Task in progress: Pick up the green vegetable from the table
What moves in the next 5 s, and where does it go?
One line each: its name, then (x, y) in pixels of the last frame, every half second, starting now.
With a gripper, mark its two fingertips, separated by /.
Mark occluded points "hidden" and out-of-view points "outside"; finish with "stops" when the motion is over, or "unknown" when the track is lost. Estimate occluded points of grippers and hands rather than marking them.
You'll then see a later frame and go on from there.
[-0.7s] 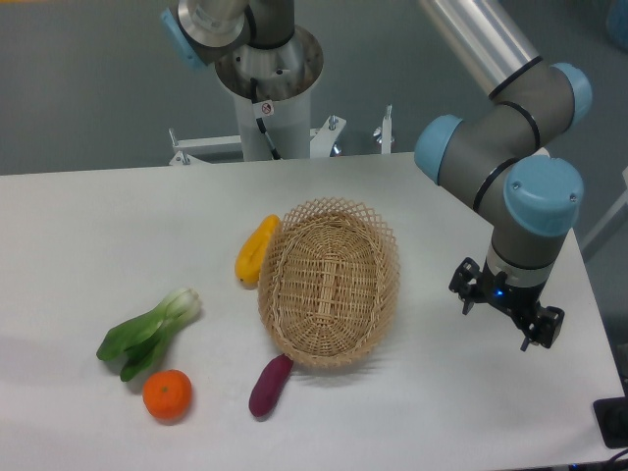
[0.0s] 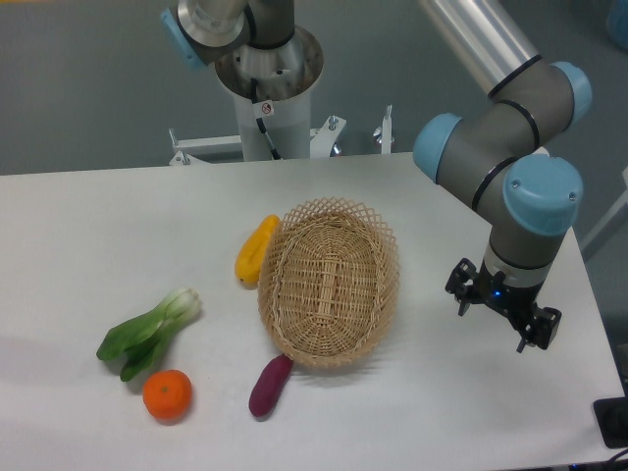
green bok choy: (149, 332) (149, 332) (149, 332) (149, 332) (149, 332) (149, 332) (149, 332) (147, 332) (143, 332) (174, 333) (247, 343)
gripper: (519, 345)/(466, 312) (473, 363)/(416, 337) (352, 361)/(299, 332) (228, 339)/(185, 305) (208, 319)/(169, 285) (192, 319)/(154, 286) (189, 324)/(150, 293) (178, 328)/(146, 306) (158, 323)/(154, 321) (177, 322)/(173, 320) (253, 333)/(248, 330)

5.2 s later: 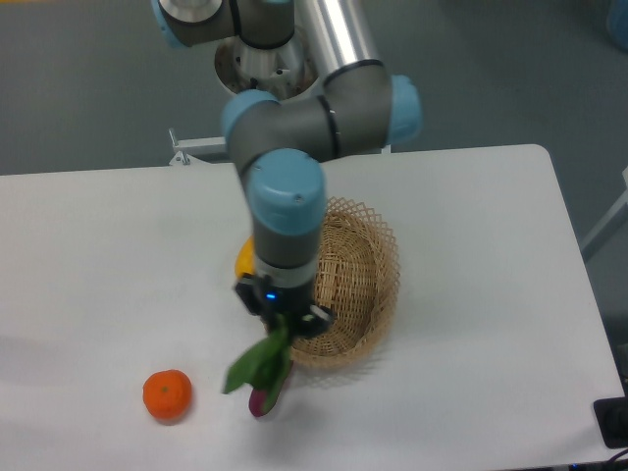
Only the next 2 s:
green bok choy: (275, 347) (387, 349) (454, 340) (477, 338) (480, 338)
gripper: (285, 336)/(280, 334) (393, 338)/(389, 336) (466, 328)/(460, 324) (488, 328)/(485, 326) (488, 328)/(485, 325)

